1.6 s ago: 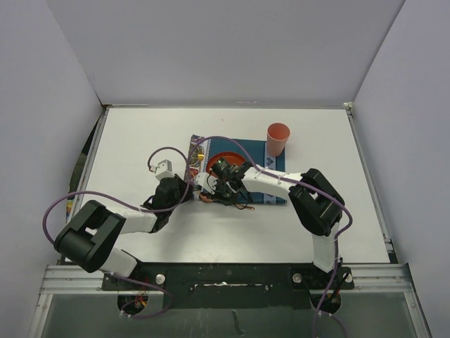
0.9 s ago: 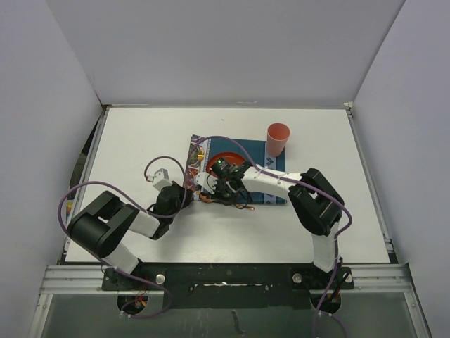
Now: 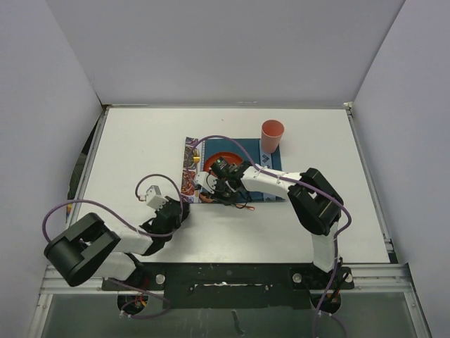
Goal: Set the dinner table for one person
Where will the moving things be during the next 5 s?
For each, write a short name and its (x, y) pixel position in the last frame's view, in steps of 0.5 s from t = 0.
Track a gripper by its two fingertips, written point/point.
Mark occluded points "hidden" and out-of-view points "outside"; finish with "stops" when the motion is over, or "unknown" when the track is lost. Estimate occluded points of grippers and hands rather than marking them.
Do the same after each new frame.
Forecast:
copper spoon: (224, 202) (226, 180) (249, 168) (263, 164) (273, 170) (271, 170) (269, 162) (269, 161) (264, 165) stops
robot's left gripper: (186, 203)/(187, 203) (175, 200)/(176, 200) (179, 196)/(180, 196) (184, 197)/(185, 197) (192, 198)/(192, 198) (200, 200)/(200, 200) (197, 205)/(198, 205) (196, 209)/(197, 209) (197, 210)/(198, 210) (198, 212)/(198, 212) (197, 214)/(198, 214)
robot's right gripper: (225, 205)/(226, 203) (227, 186)/(227, 184) (248, 170)/(249, 168) (269, 161)/(271, 160) (270, 175)/(272, 175) (271, 172)/(273, 172) (267, 164)/(269, 164) (269, 162)/(270, 162) (262, 167)/(264, 167) stops

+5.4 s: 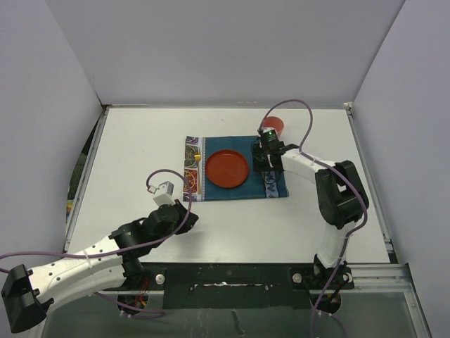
robot's left gripper: (197, 216)/(197, 216) (195, 216)/(196, 216) (142, 197)/(170, 192) (143, 208)/(170, 203) (143, 208)/(164, 194) (160, 207)/(179, 193) (156, 207)/(175, 193) stops
robot's right gripper: (255, 169)/(265, 168) (249, 157)/(251, 156) (290, 174)/(291, 173) (284, 183)/(284, 182) (278, 177)/(279, 176) (282, 183)/(283, 182) (281, 183)/(282, 182) (282, 185)/(282, 184) (283, 188)/(283, 187) stops

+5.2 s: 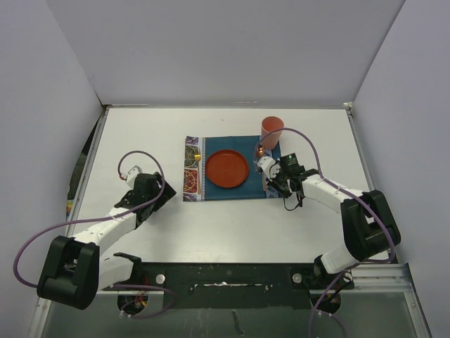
robot's right gripper: (280, 191)/(281, 190) (279, 192)/(280, 191) (275, 195)/(276, 194) (274, 196)/(274, 195) (264, 201)/(265, 200) (265, 201)/(266, 200) (274, 199)/(274, 198) stops

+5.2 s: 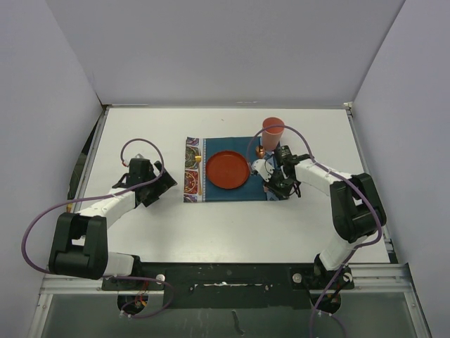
robot's left gripper: (158, 197)/(176, 183) (158, 196)/(176, 182) (158, 196)/(176, 182) (156, 193)/(174, 180) (168, 169)/(169, 168) (177, 178)/(178, 177) (181, 184)/(181, 184) (182, 185)/(183, 184) (182, 185)/(184, 184) (168, 189)/(185, 178) (147, 174)/(168, 165)
robot's right gripper: (278, 196)/(279, 195) (276, 198)/(277, 197) (273, 201)/(273, 200) (279, 179)/(280, 178) (272, 165)/(274, 161) (280, 175)/(282, 172) (281, 172)/(282, 171) (281, 172)/(282, 171) (275, 174)/(278, 169) (244, 160)/(249, 152) (242, 158)/(247, 150)

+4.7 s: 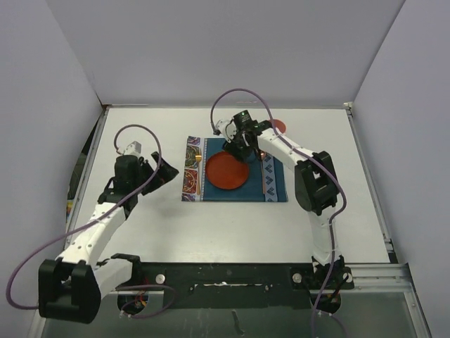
robot's left gripper: (159, 181)/(177, 171) (146, 181)/(167, 171) (147, 184)/(167, 174) (148, 187)/(168, 176) (150, 188)/(169, 177) (151, 191)/(170, 179) (151, 191)/(170, 180) (156, 176)/(157, 175) (154, 173)/(174, 168) (161, 168)/(167, 167) (162, 172)/(170, 170)
robot's right gripper: (238, 159)/(243, 151) (243, 157)/(248, 150) (239, 167)/(244, 160) (241, 165)/(243, 162) (243, 164)/(244, 161) (244, 161)/(245, 159) (244, 163)/(247, 157) (248, 138)/(248, 136) (273, 135)/(286, 123) (280, 113)/(299, 101) (277, 120)/(293, 111)

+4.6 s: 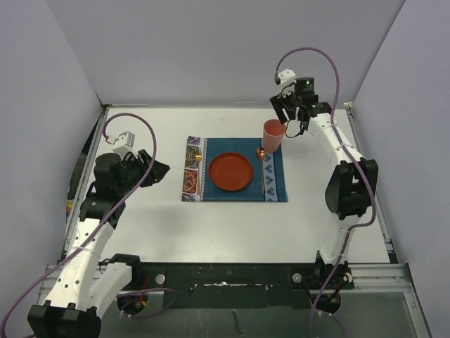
robot's left gripper: (161, 168)/(168, 166) (162, 174)/(170, 171) (162, 172)/(170, 170) (161, 174)/(170, 171) (161, 176)/(170, 173) (161, 177)/(170, 174) (162, 179)/(171, 176) (162, 181)/(171, 178) (162, 183)/(171, 180) (164, 186)/(172, 183) (164, 187)/(172, 183)
robot's right gripper: (281, 114)/(299, 104) (277, 121)/(292, 112) (277, 128)/(288, 121) (279, 126)/(280, 125) (280, 125)/(282, 124) (282, 123)/(283, 123) (281, 123)/(282, 122) (276, 123)/(277, 123) (279, 125)/(280, 124) (280, 127)/(281, 126) (280, 129)/(282, 128)

